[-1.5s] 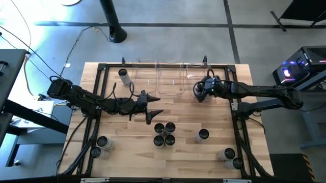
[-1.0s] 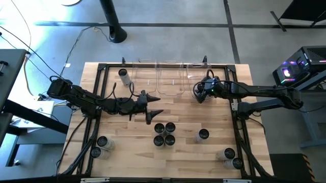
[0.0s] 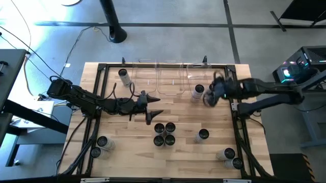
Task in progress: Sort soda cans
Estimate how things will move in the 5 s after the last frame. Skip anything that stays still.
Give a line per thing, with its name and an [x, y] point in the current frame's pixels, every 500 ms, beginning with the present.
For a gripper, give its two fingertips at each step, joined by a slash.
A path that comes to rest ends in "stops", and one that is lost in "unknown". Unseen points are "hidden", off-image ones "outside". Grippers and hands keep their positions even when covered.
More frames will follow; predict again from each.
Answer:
silver can with black top: [198, 91] [196, 90] [194, 89] [192, 88] stops
silver can with black top: [211, 90] [209, 90] [207, 89] [205, 88] stops
robot's left gripper: [161, 100]/[163, 111] [161, 101]/[163, 111] [161, 101]/[163, 111] [161, 101]/[163, 111] [161, 101]/[163, 112] [161, 106]/[163, 117] stops
robot's right gripper: [207, 94]/[212, 88] [219, 99]/[222, 97] [215, 94]/[218, 93] [209, 94]/[212, 92] [209, 90]/[212, 88] [204, 127]/[205, 123] [214, 175]/[215, 170] [204, 164]/[207, 156] [221, 171]/[227, 162] [238, 162]/[246, 154] [237, 165]/[244, 159]

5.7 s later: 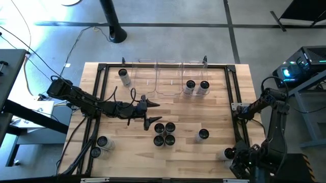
silver can with black top: [233, 164] [233, 164] [233, 164] [228, 173] [206, 175] [201, 140] [202, 95] [202, 62] [204, 73] [205, 78] [205, 78]
robot's right gripper: [234, 166]/[242, 159] [232, 164]/[241, 156] [232, 166]/[240, 158] [230, 170]/[236, 163] [207, 176]/[211, 168] [186, 142]/[189, 132] [188, 79]/[195, 73] [203, 66]/[210, 63] [202, 76]/[209, 73] [202, 79]/[210, 75] [203, 77]/[211, 72]

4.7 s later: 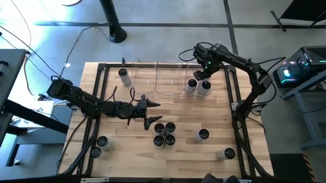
robot's left gripper: [160, 105]/[163, 117] [160, 106]/[162, 117] [160, 106]/[162, 117] [163, 112]/[161, 125] [166, 108]/[166, 122] [169, 97]/[166, 110] [168, 99]/[167, 112] [145, 110]/[146, 122] [149, 117]/[149, 129] [153, 119]/[151, 131] [155, 120]/[152, 132]
robot's right gripper: [202, 79]/[210, 74] [205, 71]/[214, 65] [201, 99]/[207, 89] [180, 124]/[184, 112] [173, 115]/[178, 104] [177, 116]/[175, 104] [175, 117]/[171, 105] [179, 123]/[176, 112] [179, 120]/[177, 109] [179, 120]/[177, 109] [180, 123]/[177, 111]

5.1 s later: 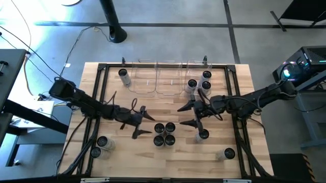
silver can with black top: [159, 130] [159, 130] [161, 123] [163, 115] [165, 106] [178, 106] [185, 108] [184, 109] stops
robot's left gripper: [155, 121]/[152, 133] [161, 124]/[158, 135] [164, 125]/[161, 136] [161, 120]/[160, 128] [164, 97]/[164, 107] [186, 99]/[186, 108] [188, 103]/[188, 112] [187, 103]/[187, 112] [188, 104]/[187, 114] [181, 100]/[181, 111] [172, 100]/[173, 111]
robot's right gripper: [179, 123]/[177, 111] [178, 122]/[177, 111] [178, 123]/[177, 111] [179, 122]/[177, 111] [192, 115]/[191, 103] [194, 114]/[197, 104] [192, 113]/[197, 104] [191, 114]/[195, 104] [190, 109]/[195, 100] [182, 114]/[185, 103] [180, 112]/[182, 102]

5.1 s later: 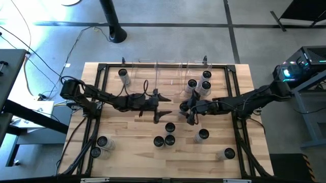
silver can with black top: [183, 110] [184, 105] [193, 67] [193, 71] [193, 74] [193, 78] stops
robot's left gripper: [171, 101]/[172, 111] [171, 102]/[172, 112] [171, 102]/[171, 112] [171, 102]/[171, 112] [170, 103]/[171, 113] [170, 103]/[171, 113] [170, 103]/[171, 113] [170, 103]/[171, 113] [170, 103]/[171, 113] [172, 118]/[169, 129] [169, 121]/[165, 131]
robot's right gripper: [179, 112]/[182, 102] [179, 105]/[181, 97] [188, 66]/[193, 59] [188, 68]/[193, 63] [189, 72]/[194, 67] [187, 74]/[192, 70] [187, 75]/[194, 70] [196, 72]/[203, 67] [192, 102]/[193, 92] [192, 123]/[189, 111] [190, 125]/[188, 113]

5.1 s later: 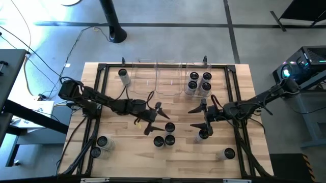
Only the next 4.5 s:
silver can with black top: [170, 130] [170, 129] [171, 129] [171, 128] [172, 127] [173, 114] [174, 92] [174, 82] [174, 85] [176, 86]
robot's left gripper: [170, 119]/[165, 130] [170, 117]/[166, 129] [170, 117]/[166, 129] [171, 118]/[167, 129] [171, 116]/[168, 128] [170, 113]/[169, 125] [153, 98]/[156, 111] [151, 101]/[154, 113] stops
robot's right gripper: [190, 125]/[188, 113] [190, 123]/[188, 112] [188, 121]/[188, 110] [179, 129]/[178, 118] [173, 131]/[173, 120] [170, 126]/[170, 117] [168, 99]/[170, 90] [169, 84]/[172, 76] [171, 86]/[174, 80] [172, 88]/[175, 81]

